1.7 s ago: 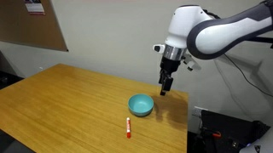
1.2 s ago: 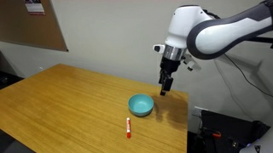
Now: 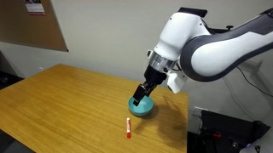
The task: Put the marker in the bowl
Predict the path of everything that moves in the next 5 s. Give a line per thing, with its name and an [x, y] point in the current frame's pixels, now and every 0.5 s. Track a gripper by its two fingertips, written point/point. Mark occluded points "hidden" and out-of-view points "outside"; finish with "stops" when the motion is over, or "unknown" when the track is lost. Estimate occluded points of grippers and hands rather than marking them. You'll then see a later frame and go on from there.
gripper: [146, 95]/[136, 104] [142, 98]/[129, 104] [143, 98]/[129, 104] [145, 101]/[130, 105] [145, 113]/[129, 118] [143, 118]/[126, 122] [138, 123]/[122, 127] [135, 125]/[119, 128] [136, 124]/[120, 126] [135, 125]/[120, 126] [134, 126]/[119, 127]

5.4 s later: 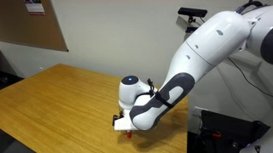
red and white marker: [128, 128] [128, 128] [128, 128] [127, 128] [127, 125] [132, 117] [139, 109] [143, 104] [144, 103] [144, 108] [139, 107]
gripper: [134, 127]/[119, 128] [134, 128]/[119, 129] [130, 129]/[122, 130] [128, 130]/[125, 130] [128, 126]/[125, 126] [134, 119]/[130, 119] [140, 111]/[137, 111] [144, 106]/[141, 106] [145, 104]/[142, 103] [147, 104]/[141, 101] [150, 105]/[137, 100]

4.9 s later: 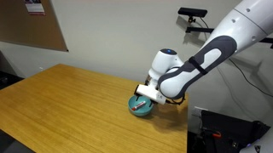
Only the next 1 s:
gripper: [149, 105]/[138, 100] [148, 107]/[134, 103] [150, 108]/[135, 108]

